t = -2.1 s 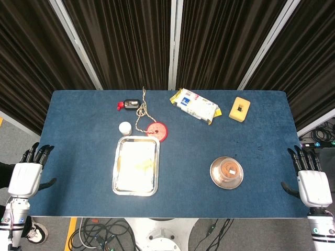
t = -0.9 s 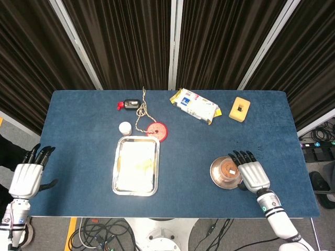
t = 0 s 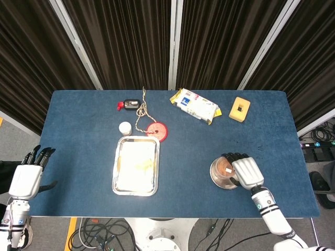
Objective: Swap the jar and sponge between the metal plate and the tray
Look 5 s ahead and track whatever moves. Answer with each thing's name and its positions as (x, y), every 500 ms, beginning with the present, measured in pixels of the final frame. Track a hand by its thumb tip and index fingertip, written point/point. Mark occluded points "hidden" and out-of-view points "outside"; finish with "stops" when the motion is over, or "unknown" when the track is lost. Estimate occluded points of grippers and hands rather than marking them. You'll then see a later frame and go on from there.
clear jar with orange contents: (225, 168) (198, 169) (180, 174) stops
pale yellow sponge cube: (141, 158) (141, 158) (141, 158) (141, 158) (141, 158) (141, 158) (141, 158) (142, 157) (150, 155) (172, 152) (179, 148)
left robot hand: (57, 181)/(55, 149) (54, 181)/(52, 149) (52, 181)/(50, 149) (70, 179)/(71, 146) (107, 176)/(114, 143) (131, 173)/(140, 141) (139, 170)/(146, 140) (139, 169)/(145, 139) (146, 166)/(155, 136) (167, 163)/(180, 134) (174, 158)/(188, 130)
right robot hand: (230, 178)/(221, 155) (206, 179)/(193, 157) (190, 184)/(174, 160) (211, 178)/(199, 146) (248, 165)/(248, 129) (263, 165)/(269, 128) (266, 165)/(272, 128) (266, 165)/(272, 128) (269, 165)/(276, 128) (280, 164)/(293, 127) (287, 164)/(303, 127)

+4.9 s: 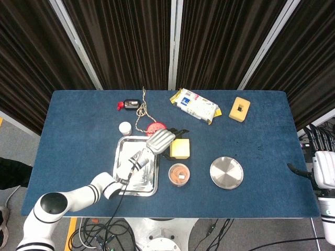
clear jar with orange contents: (179, 175) (179, 175) (179, 175) (179, 175) (179, 175) (179, 175) (179, 175) (179, 175) (178, 175) (174, 173) (152, 164)
left robot hand: (175, 159)/(189, 131) (173, 154)/(185, 126) (146, 144)/(155, 115) (124, 186)/(136, 159) (150, 191)/(167, 169) (164, 194)/(189, 179) (172, 189)/(197, 177) (175, 186)/(198, 174) (173, 186)/(194, 175) (168, 183)/(188, 171) (148, 174)/(165, 158)
right robot hand: (288, 164)/(304, 127) (285, 164)/(300, 127) (283, 164)/(297, 128) (273, 168)/(280, 132) (277, 168)/(286, 131) (282, 167)/(293, 130) (287, 167)/(300, 131) (289, 167)/(304, 131) (289, 167)/(303, 131) (288, 167)/(302, 131) (285, 167)/(298, 131)

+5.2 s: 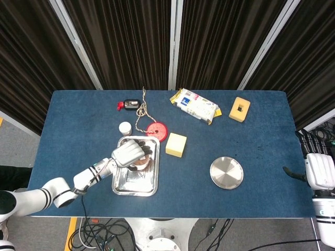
pale yellow sponge cube: (176, 145) (176, 145) (176, 145) (176, 145) (176, 145) (175, 144) (178, 143) (207, 156) (232, 167) (232, 171) (232, 172)
left robot hand: (137, 169)/(152, 152) (130, 169)/(150, 149) (96, 163)/(107, 134) (63, 174)/(63, 143) (61, 177)/(61, 146) (59, 180)/(58, 148) (60, 180)/(59, 149) (64, 180)/(63, 149) (66, 181)/(66, 149) (65, 181)/(66, 150) (63, 181)/(63, 149)
right robot hand: (283, 167)/(295, 132) (281, 167)/(293, 132) (258, 167)/(256, 131) (208, 164)/(196, 131) (190, 161)/(180, 130) (178, 158)/(169, 127) (177, 154)/(170, 123) (206, 167)/(199, 134) (231, 178)/(225, 145) (231, 182)/(224, 149) (246, 179)/(241, 144)

